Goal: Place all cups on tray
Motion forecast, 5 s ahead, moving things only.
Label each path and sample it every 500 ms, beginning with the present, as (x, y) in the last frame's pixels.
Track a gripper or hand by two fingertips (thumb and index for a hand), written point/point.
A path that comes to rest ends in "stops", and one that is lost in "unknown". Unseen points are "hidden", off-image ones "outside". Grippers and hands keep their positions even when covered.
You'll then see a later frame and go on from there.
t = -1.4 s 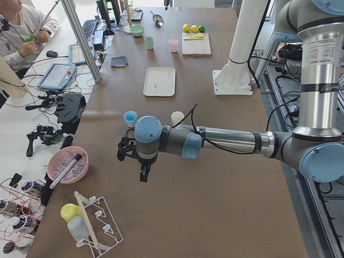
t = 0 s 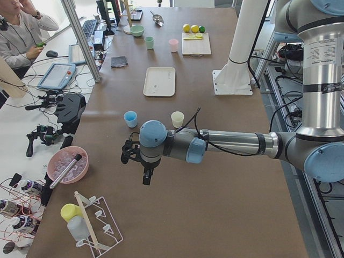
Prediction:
robot's left gripper: (147, 180)/(151, 161) (147, 181)/(153, 162) (147, 180)/(153, 162) (148, 181)/(154, 162) (148, 175)/(154, 156) (151, 152)/(154, 136) (155, 138)/(157, 123) (155, 135)/(157, 120) (155, 135)/(157, 120) (156, 134)/(157, 120) (160, 130)/(160, 115)
robot's right gripper: (160, 8)/(159, 5) (161, 9)/(161, 5) (162, 9)/(161, 5) (162, 9)/(161, 6) (163, 10)/(162, 8) (164, 17)/(163, 14) (168, 29)/(167, 26) (171, 37)/(169, 34) (172, 43)/(170, 39) (172, 44)/(171, 41) (172, 44)/(172, 43)

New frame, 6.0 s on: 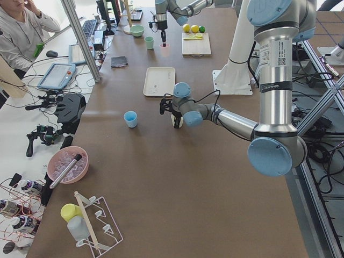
pale yellow cup: (177, 120) (174, 108) (170, 96) (167, 89) (166, 87) (164, 86) stops
pink cup: (165, 50) hidden hidden hidden hidden hidden hidden hidden (163, 67) stops
hand on the right: (26, 6)/(25, 1) (27, 5)/(25, 1) (28, 5)/(25, 1) (28, 4)/(25, 1) (28, 4)/(26, 1) (28, 4)/(26, 1) (28, 4)/(26, 0) (29, 5)/(27, 0) (30, 5)/(28, 0) (33, 5)/(32, 0) (33, 5)/(32, 0)
robot's left gripper: (176, 127)/(177, 117) (177, 122)/(177, 121) (171, 104)/(171, 104) (165, 87)/(165, 87) (164, 88)/(164, 88) (162, 89)/(163, 83) (148, 95)/(151, 85) (136, 109)/(140, 99) (134, 111)/(138, 101) (132, 112)/(137, 102) (127, 121)/(132, 111)
robot's right gripper: (165, 48)/(165, 48) (163, 54)/(163, 54) (164, 57)/(164, 57) (164, 60)/(164, 60) (164, 63)/(164, 62) (161, 61)/(162, 57) (151, 45)/(152, 41) (145, 36)/(146, 32) (147, 38)/(148, 34) (150, 42)/(151, 38) (149, 41)/(149, 41)

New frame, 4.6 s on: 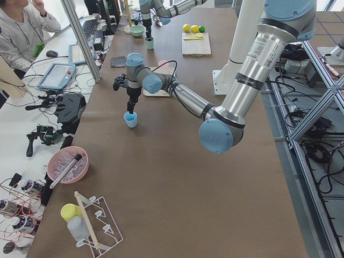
green cup: (149, 42) (147, 45) (145, 48) (144, 52) (148, 57) (152, 62) hidden hidden hidden (153, 66) (153, 66)
blue cup: (131, 119) (131, 119) (131, 119) (131, 117) (132, 110) (133, 102) (140, 96) (146, 90) (152, 85) stops
hand on the right: (33, 5)/(33, 0) (32, 5)/(31, 0) (31, 4)/(30, 0) (31, 4)/(29, 0) (31, 4)/(29, 0) (31, 4)/(28, 1) (31, 5)/(29, 1) (31, 5)/(29, 1) (32, 7)/(29, 3) (31, 10)/(29, 11) (30, 12)/(28, 16)
robot's left gripper: (131, 113)/(136, 103) (126, 123)/(131, 113) (125, 129)/(129, 118) (125, 129)/(128, 119) (130, 124)/(131, 120) (131, 107)/(132, 107) (142, 90)/(142, 89) (149, 87)/(150, 87) (147, 88)/(149, 83) (135, 102)/(138, 91) (119, 140)/(127, 128)
robot's right gripper: (150, 42)/(151, 39) (149, 41)/(149, 41) (144, 42)/(144, 42) (145, 50)/(145, 50) (149, 56)/(149, 56) (153, 60)/(153, 60) (154, 62)/(154, 62) (152, 62)/(153, 59) (147, 53)/(150, 49) (144, 42)/(146, 38) (147, 24)/(147, 20)

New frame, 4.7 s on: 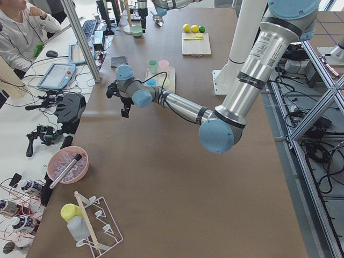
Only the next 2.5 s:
hand on the right: (30, 11)/(28, 14) (30, 13)/(28, 17) (32, 19)/(32, 24) (35, 28)/(38, 32) (39, 36)/(43, 40) (40, 38)/(44, 41)
robot's left gripper: (127, 117)/(133, 106) (116, 156)/(125, 142) (120, 171)/(129, 156) (131, 176)/(138, 159) (145, 178)/(149, 161) (149, 181)/(153, 163)
robot's right gripper: (145, 34)/(146, 30) (150, 18)/(149, 14) (155, 12)/(154, 8) (159, 11)/(158, 7) (162, 11)/(161, 7) (162, 11)/(161, 7)

